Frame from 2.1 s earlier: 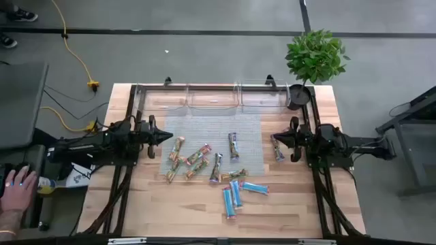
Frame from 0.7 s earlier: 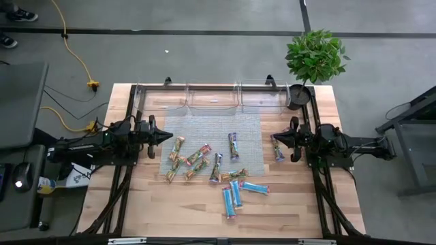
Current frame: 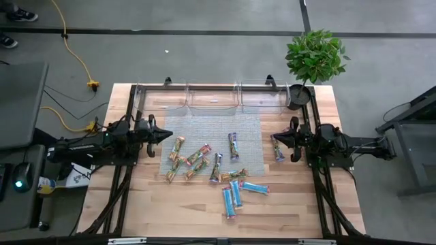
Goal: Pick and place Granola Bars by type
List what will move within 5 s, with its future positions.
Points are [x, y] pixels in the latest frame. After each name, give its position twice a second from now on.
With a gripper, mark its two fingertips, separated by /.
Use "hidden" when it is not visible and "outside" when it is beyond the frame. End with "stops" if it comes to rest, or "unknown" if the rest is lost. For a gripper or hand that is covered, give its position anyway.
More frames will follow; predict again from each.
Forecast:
green granola bar: [176, 148] [176, 148] [176, 148] [176, 148] [176, 148] [176, 148] [176, 148] [177, 149] [176, 149] [171, 132] [169, 107]
robot's left gripper: [173, 134]/[173, 134] [172, 129]/[172, 129] [158, 125]/[159, 126] [166, 141]/[175, 147] [171, 142]/[181, 145] [174, 142]/[185, 147] [173, 144]/[184, 150] [177, 146]/[184, 150] [179, 147]/[183, 149] [174, 132]/[178, 135] [162, 88]/[167, 89]

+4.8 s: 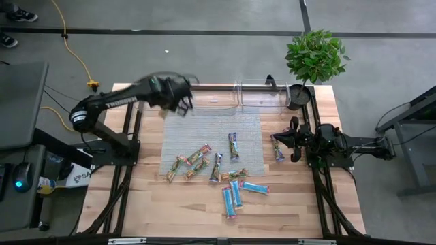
green granola bar: [175, 169] [175, 169] [175, 169] [175, 169] [175, 169] [175, 169] [174, 169] [172, 169] [172, 169] [171, 161] [170, 120]
robot's left gripper: [167, 101]/[172, 103] [164, 89]/[168, 89] [168, 94]/[174, 94] [174, 107]/[180, 110] [171, 138]/[178, 142] [172, 157]/[178, 161] [175, 164]/[181, 167] [173, 165]/[179, 169] [173, 165]/[178, 168] [175, 163]/[177, 165] [173, 116]/[175, 117]

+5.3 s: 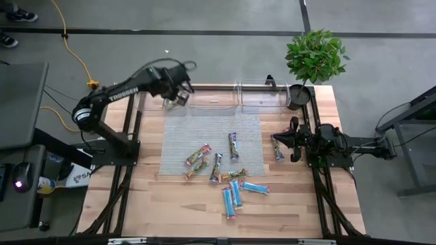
green granola bar: [169, 96] [167, 93] [171, 99] [176, 105] stops
robot's left gripper: [170, 93]/[172, 94] [169, 91]/[171, 92] [173, 97]/[178, 100] [177, 96]/[183, 101] [187, 129]/[191, 136] [191, 157]/[196, 163] [194, 167]/[199, 173] [194, 167]/[198, 173] [191, 164]/[198, 173] [193, 167]/[200, 176] [194, 170]/[199, 176]

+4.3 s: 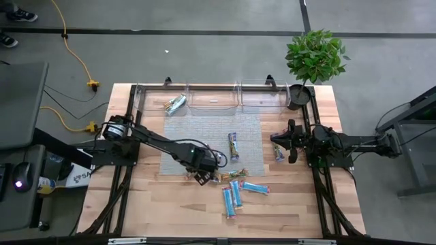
green granola bar: [197, 169] [196, 170] [195, 171] [194, 172] [194, 173] [193, 171] [188, 160] [170, 99] [161, 90] [168, 95] [169, 98]
robot's left gripper: [193, 164]/[200, 173] [193, 169]/[199, 177] [194, 170]/[197, 175] [189, 173]/[193, 178] [190, 173]/[194, 177] [192, 173]/[194, 176] [184, 158]/[186, 160] [166, 100]/[168, 101] [159, 92]/[160, 93] [165, 96]/[167, 98] [164, 99]/[170, 103]

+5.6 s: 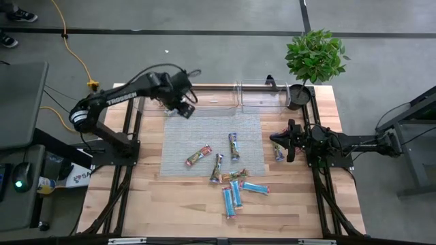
green granola bar: [234, 175] [234, 175] [234, 175] [234, 175] [234, 175] [234, 175] [234, 175] [233, 175] [233, 176] [232, 178] [215, 158]
robot's left gripper: [178, 107]/[185, 111] [176, 124]/[182, 129] [175, 143]/[180, 148] [165, 146]/[168, 152] [170, 150]/[170, 156] [170, 147]/[171, 154] [170, 143]/[171, 150] stops
robot's right gripper: [269, 138]/[269, 138] [273, 133]/[273, 133] [265, 150]/[264, 142] [250, 171]/[248, 159] [244, 176]/[242, 165] [241, 179]/[238, 168] [237, 177]/[235, 166] [239, 180]/[237, 170] [239, 179]/[238, 171] [238, 178]/[238, 174] [217, 161]/[217, 157]

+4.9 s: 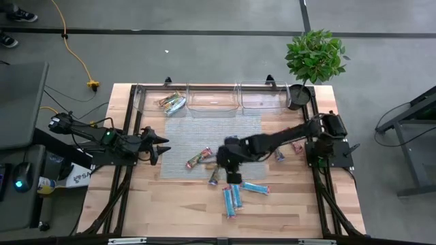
green granola bar: [219, 165] [188, 111] [173, 89] [172, 88] [167, 100] stops
robot's right gripper: [222, 166]/[221, 162] [188, 109]/[189, 105] [169, 93]/[171, 89] [174, 95]/[176, 92] [173, 96]/[176, 91] [174, 116]/[175, 108] [210, 150]/[213, 141] [239, 176]/[245, 168] [238, 191]/[245, 186] [235, 200]/[241, 195] [235, 198]/[242, 193]

